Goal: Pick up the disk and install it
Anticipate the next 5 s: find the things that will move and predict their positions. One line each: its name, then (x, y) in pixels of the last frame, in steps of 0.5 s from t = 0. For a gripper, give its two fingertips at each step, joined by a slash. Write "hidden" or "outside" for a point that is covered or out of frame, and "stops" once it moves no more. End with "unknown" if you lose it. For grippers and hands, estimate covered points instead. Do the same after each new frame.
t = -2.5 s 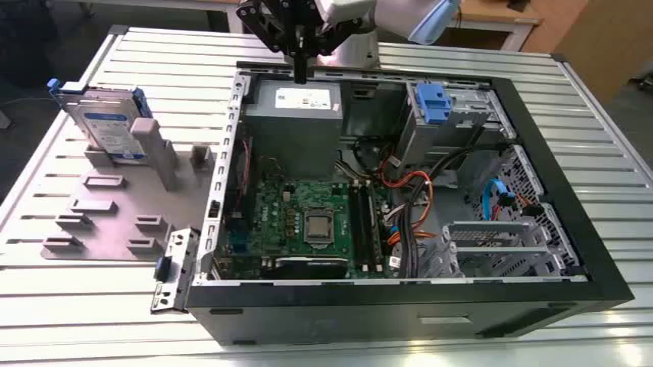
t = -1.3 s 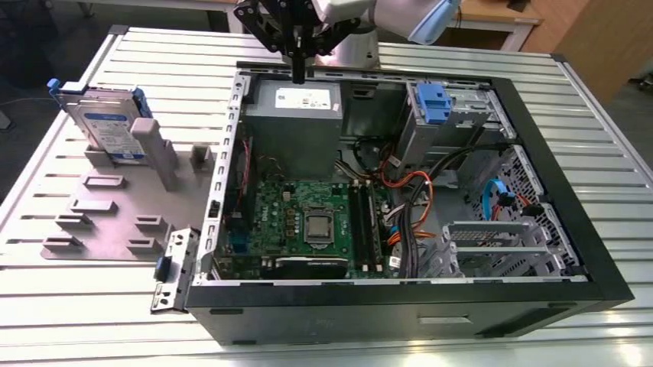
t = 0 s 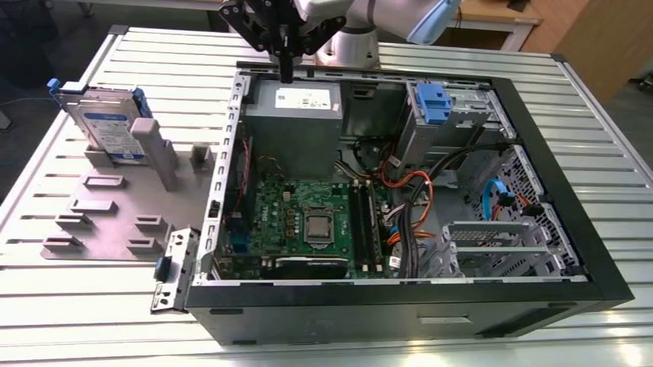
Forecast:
black robot gripper: (284, 83)/(290, 83) (278, 82)/(284, 82) (272, 82)/(278, 82) (266, 82)/(272, 82) (261, 82)/(267, 82) (257, 82)/(263, 82) (254, 82)/(260, 82) stops

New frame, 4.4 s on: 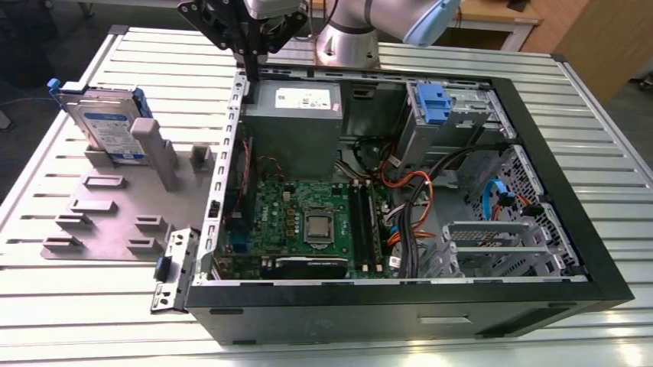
black robot gripper: (250, 81)/(256, 81) (250, 81)/(256, 81) (247, 81)/(253, 81) (242, 81)/(248, 81) (236, 81)/(242, 81) (233, 80)/(239, 80) (229, 80)/(235, 80) (226, 80)/(232, 80) (223, 80)/(229, 80) (212, 80)/(218, 79) (198, 80)/(204, 79)

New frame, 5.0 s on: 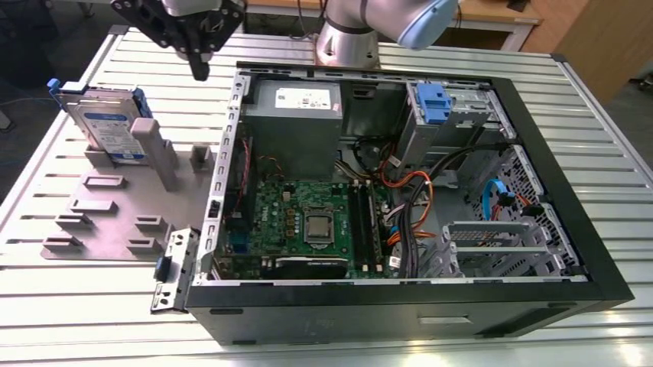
black robot gripper: (198, 80)/(204, 79) (182, 79)/(188, 78) (166, 78)/(172, 77) (150, 77)/(156, 76) (137, 77)/(143, 76) (129, 77)/(135, 75) (129, 77)/(135, 75) (127, 78)/(133, 76) (122, 78)/(128, 76) (113, 80)/(119, 78) (106, 82)/(112, 79)

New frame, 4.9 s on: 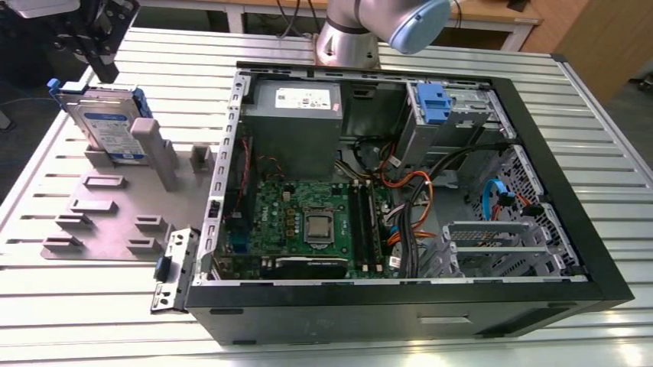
black robot gripper: (106, 82)/(112, 80) (103, 82)/(109, 79) (101, 82)/(106, 79) (98, 82)/(103, 79) (97, 82)/(102, 79) (95, 83)/(100, 80) (94, 84)/(99, 81) stops

